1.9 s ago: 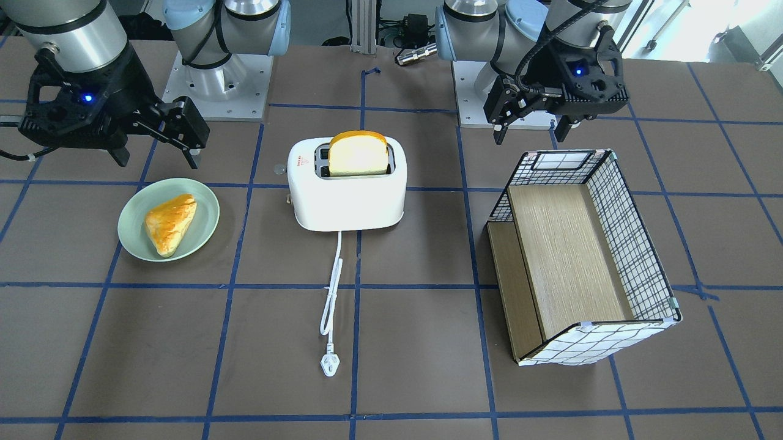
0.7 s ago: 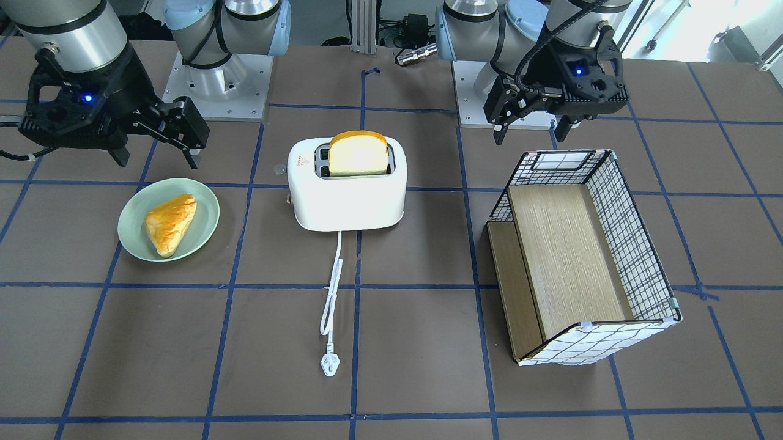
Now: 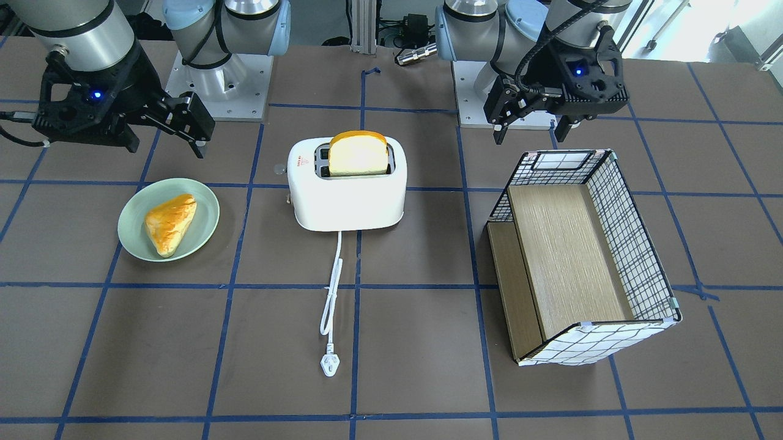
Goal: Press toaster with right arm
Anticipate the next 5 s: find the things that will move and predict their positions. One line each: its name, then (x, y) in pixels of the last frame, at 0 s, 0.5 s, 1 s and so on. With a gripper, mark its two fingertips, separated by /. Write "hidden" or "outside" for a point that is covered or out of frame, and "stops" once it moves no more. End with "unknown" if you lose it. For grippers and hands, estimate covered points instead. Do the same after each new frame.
robot's right gripper: (200, 153)/(137, 148) (214, 125)/(172, 118) (214, 120)/(212, 120) (241, 137)/(241, 137) (261, 156)/(260, 156) (269, 167)/(269, 167) (276, 168)/(275, 168) (279, 164)/(279, 164) (280, 168)/(279, 168) (280, 177)/(280, 177) (281, 180)/(281, 180)

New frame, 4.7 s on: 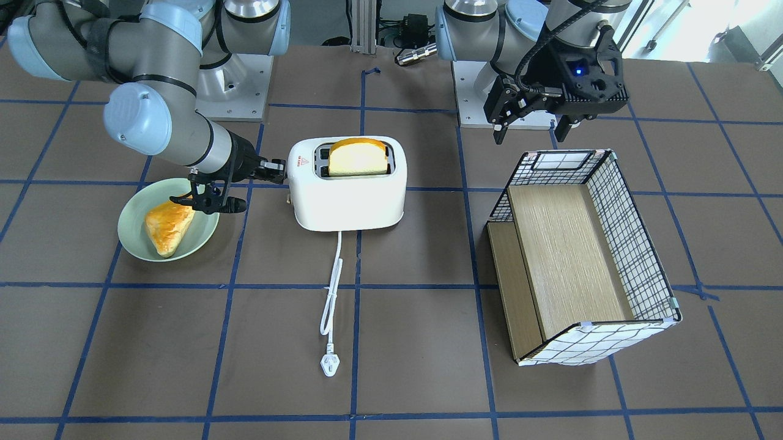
robot's right gripper: (280, 178)/(280, 178) (282, 182)/(282, 182) (283, 183)/(283, 183) (282, 184)/(281, 184) (266, 182)/(266, 182) (232, 171)/(225, 170) (207, 176)/(152, 171) (179, 186)/(110, 189) (163, 178)/(85, 182) (167, 171)/(97, 175) (174, 160)/(111, 162)

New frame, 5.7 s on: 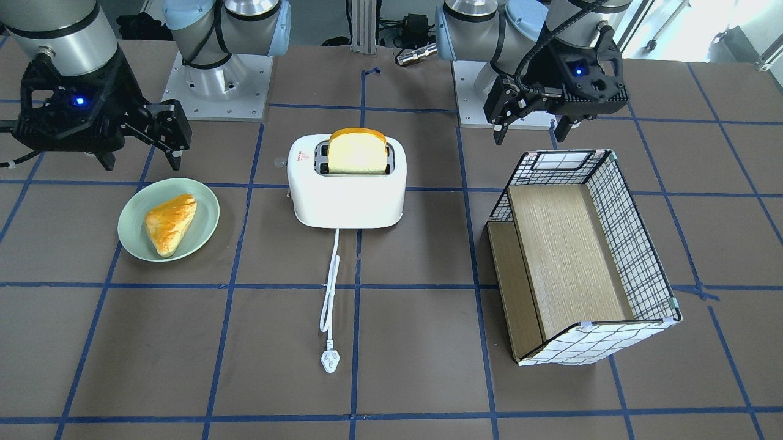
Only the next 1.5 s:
robot's right gripper: (175, 164)/(114, 164) (181, 164)/(117, 164) (197, 164)/(130, 164) (199, 162)/(132, 163)

